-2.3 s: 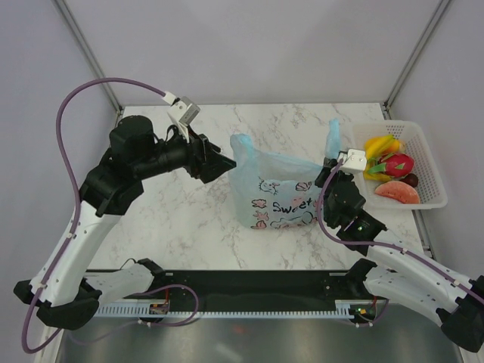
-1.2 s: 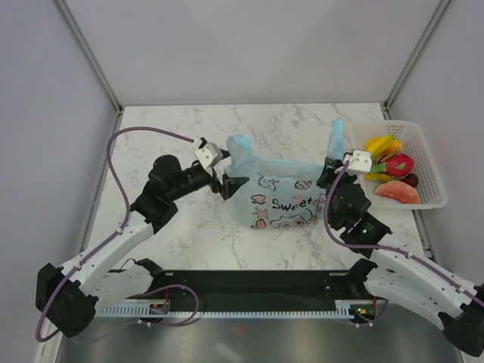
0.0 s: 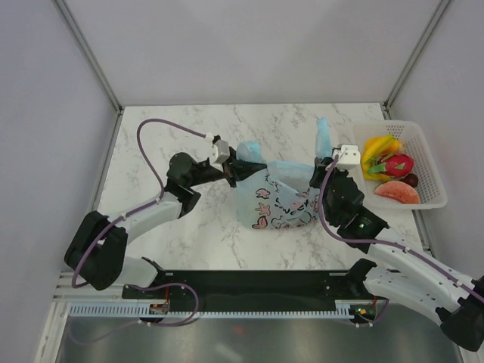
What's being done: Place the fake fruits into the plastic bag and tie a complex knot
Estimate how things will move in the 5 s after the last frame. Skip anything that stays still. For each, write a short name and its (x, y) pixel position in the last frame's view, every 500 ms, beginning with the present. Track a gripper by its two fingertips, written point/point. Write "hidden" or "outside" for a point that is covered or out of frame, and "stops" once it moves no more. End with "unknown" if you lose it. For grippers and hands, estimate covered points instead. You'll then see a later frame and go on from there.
light blue printed plastic bag: (280, 189) (273, 194) (266, 198) (266, 190) (266, 182) stops
left gripper: (267, 167)/(267, 165) (269, 180)/(268, 178) (271, 193)/(270, 190) (268, 180)/(267, 177) (264, 165)/(264, 162) (262, 160)/(263, 157) (264, 164)/(265, 161) (267, 168)/(268, 165) (268, 170)/(268, 167) (264, 171)/(265, 168) (258, 173)/(259, 170)
right gripper: (319, 159)/(323, 159) (302, 169)/(305, 167) (285, 179)/(287, 176) (285, 172)/(287, 169) (286, 164)/(288, 162) (285, 160)/(288, 157) (281, 164)/(284, 161) (278, 167)/(280, 164) (278, 168)/(280, 165) (279, 169)/(281, 165) (282, 171)/(286, 158)

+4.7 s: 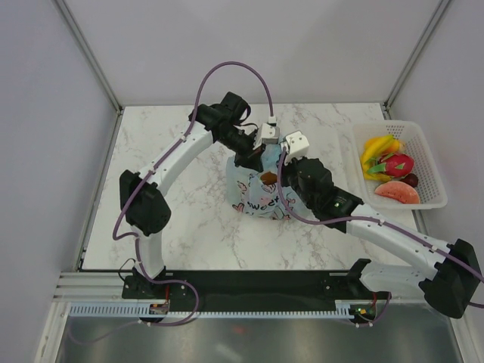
right gripper: (281, 169)/(283, 166) (280, 172)/(286, 157) (276, 174)/(286, 158) (275, 173)/(288, 159) (269, 176)/(285, 162) (265, 180)/(283, 169) (263, 176)/(282, 165) (267, 168)/(273, 165) (267, 167)/(272, 164) (266, 167)/(280, 159) (271, 167)/(289, 158)

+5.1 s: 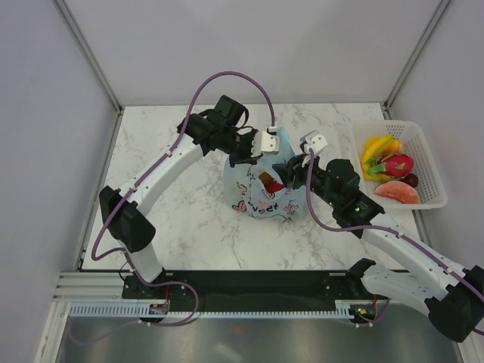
left gripper: (256, 164)/(257, 161) (257, 163)/(258, 160) (253, 158)/(254, 155) (253, 154)/(253, 151) (254, 151)/(254, 148) (255, 150)/(255, 147) (256, 153)/(250, 140) (254, 152)/(238, 124) (252, 146)/(230, 127) (256, 145)/(219, 132) (256, 140)/(206, 131)
right gripper: (272, 166)/(291, 159) (267, 170)/(287, 160) (270, 164)/(288, 156) (272, 158)/(286, 150) (279, 154)/(288, 149) (298, 150)/(303, 148) (307, 144)/(312, 143) (310, 142)/(315, 140) (313, 141)/(317, 140) stops

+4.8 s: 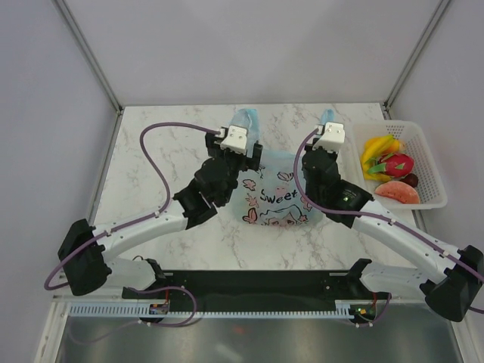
light blue printed plastic bag: (275, 181) (274, 180) (273, 179) (272, 178) (274, 180) (275, 181) (277, 183) (279, 185) (278, 188) (271, 180) (254, 158)
left gripper: (259, 144)/(211, 135) (249, 130)/(197, 123) (245, 121)/(196, 114) (254, 140)/(217, 120) (265, 144)/(220, 124) (265, 134)/(217, 122) (262, 140)/(232, 133) (258, 149)/(249, 145) (261, 160)/(259, 157) (262, 140)/(260, 137) (251, 117)/(250, 114)
right gripper: (315, 140)/(319, 138) (316, 139)/(320, 137) (316, 138)/(321, 137) (316, 138)/(321, 137) (316, 138)/(321, 137) (316, 138)/(321, 137) (314, 140)/(318, 139) (311, 142)/(315, 141) (304, 150)/(308, 148) (294, 149)/(299, 148) (281, 132)/(285, 131)

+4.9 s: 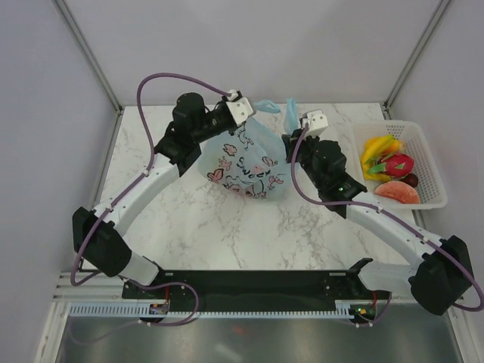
light blue printed plastic bag: (250, 157) (267, 159) (265, 166) (267, 170) (267, 172) (267, 172) (267, 173) (267, 174) stops
left gripper: (252, 113)/(250, 110) (248, 130)/(247, 127) (258, 135)/(257, 132) (262, 143)/(261, 140) (266, 144)/(265, 141) (267, 142)/(266, 139) (267, 144)/(267, 141) (271, 148)/(270, 144) (274, 152)/(273, 148) stops
right gripper: (283, 136)/(287, 135) (275, 122)/(278, 120) (273, 140)/(275, 138) (278, 143)/(281, 141) (281, 147)/(284, 144) (278, 154)/(288, 146) (274, 160)/(293, 147) stops

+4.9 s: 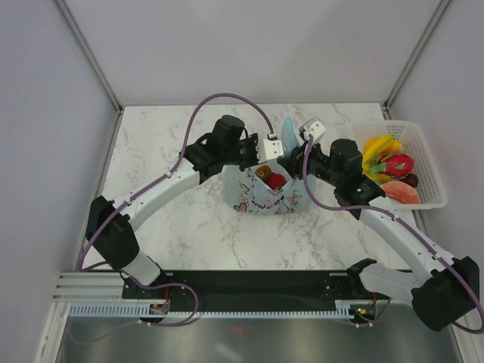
light blue printed plastic bag: (268, 178) (268, 175) (270, 176) (273, 177) (278, 177) (284, 176) (283, 175) (279, 175) (277, 173) stops
left gripper: (277, 154)/(276, 150) (277, 154)/(276, 150) (281, 146)/(280, 142) (284, 143)/(283, 139) (288, 146)/(282, 136) (291, 154)/(278, 130) (289, 158)/(270, 123) (279, 153)/(252, 111) (272, 137)/(244, 101) (274, 120)/(257, 100) (275, 110)/(265, 100)
right gripper: (277, 160)/(296, 147) (281, 153)/(284, 150) (286, 147)/(290, 145) (293, 146)/(296, 145) (297, 149)/(301, 147) (299, 152)/(303, 149) (302, 149)/(306, 147) (303, 146)/(307, 144) (299, 147)/(303, 144) (294, 147)/(298, 144) (290, 147)/(295, 144)

